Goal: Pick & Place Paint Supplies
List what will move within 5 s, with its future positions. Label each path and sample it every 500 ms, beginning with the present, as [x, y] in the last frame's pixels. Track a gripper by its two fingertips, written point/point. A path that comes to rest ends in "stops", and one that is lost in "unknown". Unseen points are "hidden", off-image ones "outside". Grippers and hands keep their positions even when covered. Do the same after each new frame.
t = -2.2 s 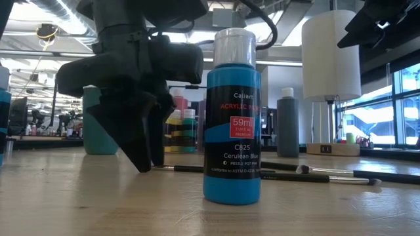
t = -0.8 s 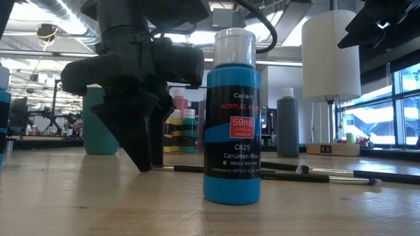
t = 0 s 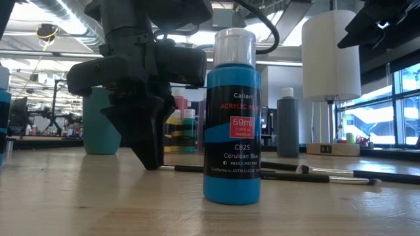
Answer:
thin black paintbrush: [213, 170] [213, 167] [213, 167] [210, 167] [203, 165] [198, 164] [198, 163] [206, 113] hidden hidden hidden
robot's left gripper: [142, 186]/[135, 190] [138, 188]/[138, 189] [138, 189]/[137, 189] [143, 173]/[143, 173] [142, 171]/[142, 171] [139, 160]/[139, 160] [140, 158]/[140, 158] [149, 108]/[149, 108] [139, 64]/[139, 64] [162, 44]/[162, 44] [167, 6]/[167, 6]
robot's right gripper: [348, 22]/[341, 39] [351, 26]/[343, 42] [351, 26]/[343, 42] [351, 25]/[343, 41] [352, 27]/[344, 43] [352, 27]/[344, 43] [351, 27]/[344, 43] [353, 29]/[345, 44] [353, 29]/[345, 44] [348, 31]/[343, 45] [345, 33]/[341, 46]

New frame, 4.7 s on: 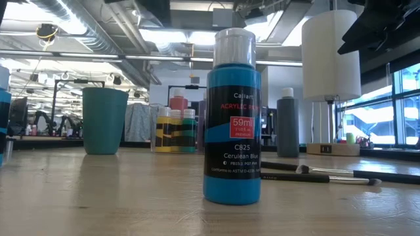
thin black paintbrush: hidden hidden hidden hidden hidden hidden hidden hidden hidden [130, 38] [121, 45]
robot's left gripper: [166, 27]/[166, 27] outside outside outside outside [72, 9]/[72, 9] [64, 10]/[64, 11] [98, 19]/[98, 19] [114, 26]/[114, 26] [120, 27]/[120, 27] [107, 38]/[107, 38]
robot's right gripper: [345, 32]/[341, 45] [344, 41]/[341, 53] [326, 20]/[323, 33] [324, 15]/[321, 29] [314, 13]/[313, 30] [304, 3]/[303, 21] [303, 6]/[303, 22] [304, 8]/[303, 22] [306, 12]/[304, 25] [304, 13]/[304, 28] [293, 21]/[295, 35]

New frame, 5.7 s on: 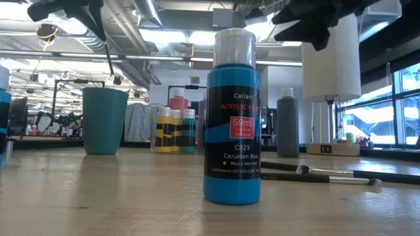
thin black paintbrush: [108, 56] [106, 68] [102, 77] [102, 83] [100, 85] [112, 87] [107, 98] [102, 109] [98, 118] stops
robot's left gripper: [104, 40]/[104, 40] [103, 51]/[103, 51] [100, 57]/[100, 57] [103, 61]/[103, 61] [103, 63]/[102, 63] [113, 63]/[111, 64] [120, 57]/[118, 57] [120, 54]/[119, 55] [133, 19]/[132, 19] outside outside
robot's right gripper: [271, 16]/[274, 32] [271, 17]/[274, 33] [272, 18]/[275, 35] [272, 19]/[275, 35] [273, 21]/[276, 37] [274, 22]/[276, 38] [275, 24]/[277, 40] [276, 24]/[277, 40] [278, 21]/[277, 39] [279, 24]/[278, 42] [273, 10]/[271, 30]

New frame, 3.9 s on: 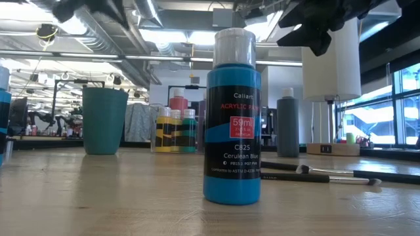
robot's left gripper: [129, 31]/[128, 31] outside outside outside [143, 7]/[138, 1] [147, 2]/outside [152, 8]/outside [133, 1]/outside outside outside outside
robot's right gripper: [278, 19]/[278, 38] [279, 24]/[278, 42] [274, 12]/[272, 31] [280, 6]/[275, 27] [277, 3]/[275, 23] [295, 22]/[303, 36] [303, 25]/[313, 40] [281, 47]/[292, 58] [280, 50]/[292, 60] [276, 47]/[287, 57] [272, 65]/[285, 72]

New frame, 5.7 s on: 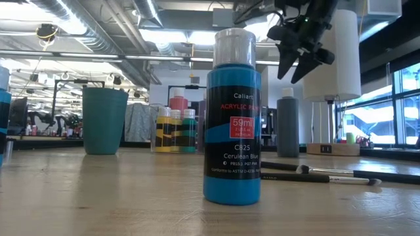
robot's right gripper: [279, 74]/[293, 79] [282, 75]/[296, 80] [282, 76]/[297, 80] [279, 77]/[294, 81] [279, 76]/[293, 80] [277, 76]/[294, 81] [277, 88]/[293, 91] stops

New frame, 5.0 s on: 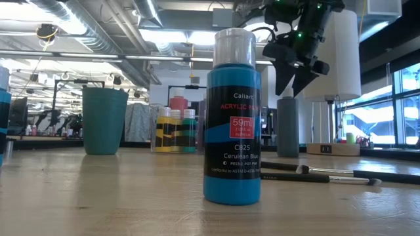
gray paint bottle with white cap: [287, 124] [287, 124] [287, 124] [287, 124] [287, 124] [287, 124] [287, 124] [287, 124] [286, 124] [286, 118] [284, 104]
robot's right gripper: [278, 91]/[292, 93] [281, 92]/[295, 94] [281, 92]/[295, 93] [280, 92]/[294, 93] [281, 92]/[294, 93] [281, 92]/[294, 92] [283, 92]/[293, 93] [279, 97]/[289, 97] [282, 98]/[288, 98] [285, 94]/[291, 94] [281, 78]/[287, 78]

